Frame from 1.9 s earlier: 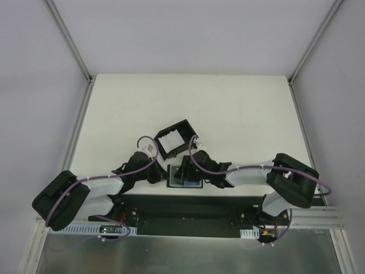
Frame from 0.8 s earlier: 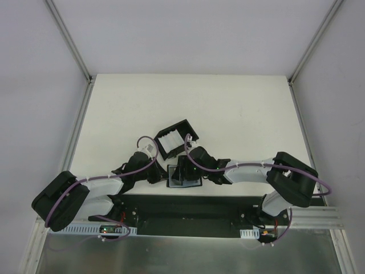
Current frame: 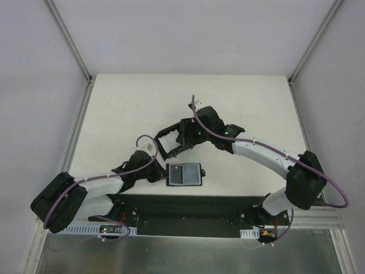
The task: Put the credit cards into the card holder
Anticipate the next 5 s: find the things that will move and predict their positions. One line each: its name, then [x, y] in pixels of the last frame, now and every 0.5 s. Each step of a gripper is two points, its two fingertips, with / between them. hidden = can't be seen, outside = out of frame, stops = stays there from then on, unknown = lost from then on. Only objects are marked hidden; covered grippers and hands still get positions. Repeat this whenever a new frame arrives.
black tray with white card stack: [176, 139] [177, 140] [181, 138] [184, 135] [193, 136] [193, 136] [193, 136] [193, 136] [191, 136] stops
robot's right gripper: [177, 140]/[188, 138] [180, 136]/[190, 133] [186, 131]/[197, 129] [191, 129]/[202, 127] [195, 135]/[206, 133] [188, 131]/[200, 128] [186, 135]/[199, 133] [188, 135]/[198, 134] [190, 134]/[196, 134] [192, 133]/[195, 133] [196, 131]/[196, 131]

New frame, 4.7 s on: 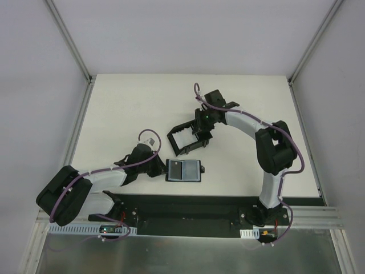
dark credit card: [196, 130] [204, 132] [211, 134] [215, 145] [217, 162] [210, 164] [203, 166] [196, 168] [188, 167] [181, 165] [186, 162]
robot's right gripper: [193, 133]/[195, 133] [198, 130]/[198, 130] [205, 123]/[205, 123] [221, 158]/[221, 158] [217, 161]/[218, 161] [210, 160]/[210, 160] [200, 169]/[200, 169] [196, 168]/[196, 168] [188, 169]/[188, 169] [174, 168]/[174, 168] [191, 163]/[191, 163]

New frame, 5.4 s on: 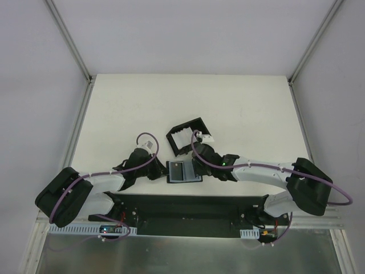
dark credit card: [196, 167] [198, 167] [192, 167] [185, 169] [182, 163] [196, 163] [196, 166] [197, 168] stops
robot's right gripper: [195, 168]/[195, 168] [198, 168]/[198, 168] [191, 169]/[191, 169] [182, 171]/[182, 171] [181, 164]/[181, 164] [200, 169]/[200, 169] [198, 170]/[198, 170] [196, 169]/[196, 169] [199, 170]/[199, 170] [200, 167]/[200, 167] [196, 169]/[196, 169]

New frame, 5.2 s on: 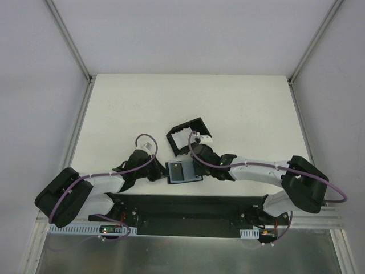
dark credit card: [197, 168] [193, 168] [193, 168] [192, 168] [192, 166] [191, 164] [191, 162] [190, 164] [190, 165] [184, 167] [185, 164]
robot's right gripper: [195, 169]/[195, 169] [193, 167]/[193, 167] [197, 169]/[197, 169] [194, 169]/[194, 169] [196, 169]/[196, 169] [185, 170]/[185, 170] [194, 163]/[194, 163] [196, 168]/[196, 168] [190, 167]/[190, 167] [182, 170]/[182, 170] [186, 166]/[186, 166]

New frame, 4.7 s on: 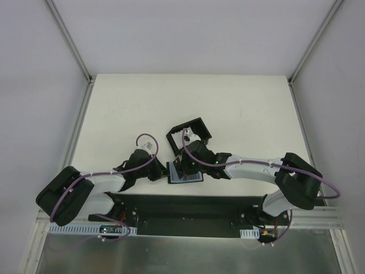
black card holder with clear sleeves: [185, 172] [186, 172] [186, 172] [186, 172] [186, 172] [186, 172] [186, 172] [186, 172] [185, 173] [181, 175] [177, 177]
dark credit card: [177, 172] [178, 172] [178, 172] [178, 172] [178, 172] [178, 172] [178, 172] [178, 172] [176, 173] [173, 174] [170, 176]
dark credit card: [179, 167] [186, 165] [188, 168] [188, 169] [188, 170] [189, 171] [189, 171] [188, 171] [189, 172] [188, 175] [185, 177]
robot's right gripper: [179, 169]/[179, 169] [189, 170]/[189, 170] [186, 168]/[186, 168] [186, 172]/[186, 172] [183, 172]/[183, 172] [183, 168]/[191, 170] [180, 169]/[188, 170] [177, 172]/[184, 172] [178, 170]/[188, 169] [197, 171]/[209, 170] [193, 173]/[205, 171]

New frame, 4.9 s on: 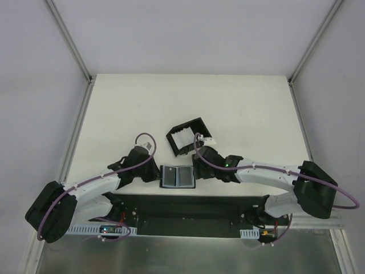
robot's left gripper: [164, 177]/[164, 177] [163, 177]/[163, 177] [164, 172]/[164, 172] [174, 170]/[174, 170] [182, 174]/[186, 174] [182, 173]/[183, 173] [178, 174]/[179, 174] [181, 174]/[181, 174] [180, 174]/[182, 174] [170, 169]/[183, 170] [164, 168]/[181, 169]
robot's right gripper: [194, 173]/[206, 171] [193, 174]/[199, 173] [197, 175]/[197, 175] [194, 174]/[194, 174] [196, 173]/[196, 173] [197, 173]/[197, 173] [197, 173]/[197, 173] [192, 171]/[192, 171] [187, 173]/[189, 173] [182, 168]/[191, 166] [190, 168]/[198, 165]

